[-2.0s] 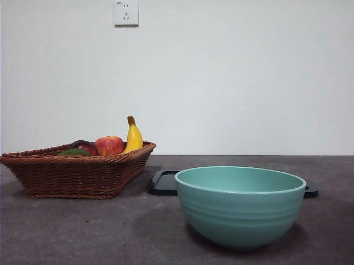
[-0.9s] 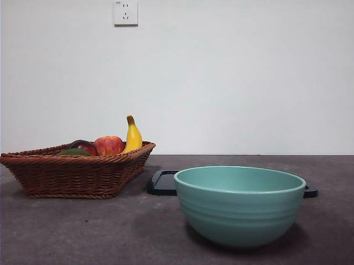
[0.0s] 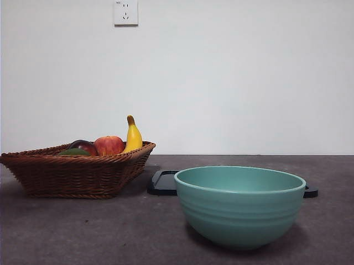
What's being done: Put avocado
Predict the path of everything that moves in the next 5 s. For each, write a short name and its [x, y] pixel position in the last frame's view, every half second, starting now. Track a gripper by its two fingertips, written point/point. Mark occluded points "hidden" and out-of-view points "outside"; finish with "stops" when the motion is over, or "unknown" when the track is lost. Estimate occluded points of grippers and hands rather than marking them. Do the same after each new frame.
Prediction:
green avocado: [73, 161] [73, 161] [73, 161] [73, 161] [73, 161] [73, 161] [73, 161] [73, 159] [72, 152] [105, 91] [178, 86]
left gripper: outside outside outside outside [18, 69]/[58, 51] [47, 122]/[86, 119] [55, 155]/[91, 156] [59, 161]/[91, 163] [61, 148]/[90, 155] [88, 85]/[126, 91] [158, 82]/[205, 82]
right gripper: outside outside [337, 0]/[342, 2] [337, 0]/[342, 2] [337, 0]/[342, 2] [337, 0]/[342, 2] [337, 0]/[342, 2] [337, 0]/[342, 2] [337, 0]/[342, 2] [338, 0]/[343, 3] [347, 9]/[352, 13]

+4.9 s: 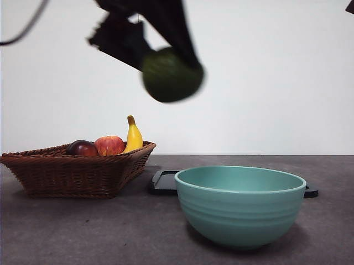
green avocado: [173, 75] [217, 165] [237, 198] [242, 201] [243, 201] [243, 201] [243, 201] [243, 201] [229, 197] [217, 147] [217, 151]
teal bowl: [240, 206] [240, 206] [239, 207] [239, 207] [240, 207] [240, 207] [240, 207] [240, 207] [230, 205] [219, 152] [219, 153]
left gripper: [152, 72]/[199, 71] [201, 159]/[245, 167] [220, 192]/[265, 200] [212, 125]/[256, 117] [115, 68]/[150, 49] [66, 57]/[93, 12] [57, 57]/[83, 3] stops
right gripper: [347, 9]/[352, 13] [347, 9]/[352, 13] [347, 9]/[352, 13] [347, 9]/[352, 13] [347, 9]/[352, 13] [319, 22]/[343, 47] [278, 98]/[309, 118] [254, 164]/[280, 170] [253, 183]/[265, 180] [246, 137]/[251, 134] [242, 143]/[247, 141]

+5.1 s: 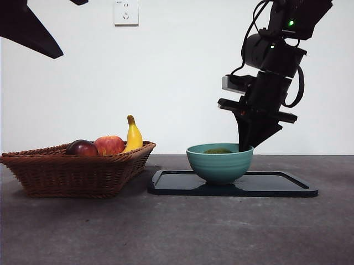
left gripper: [59, 56]/[84, 3] [61, 55]/[86, 2] [65, 54]/[89, 1] [66, 54]/[89, 1] [67, 50]/[87, 5] [75, 32]/[79, 25] outside outside outside outside outside
right gripper: [243, 154]/[247, 152] [246, 115]/[259, 120] [281, 33]/[299, 44] [332, 12]/[350, 34] [335, 13]/[350, 33] [341, 21]/[346, 26] stops

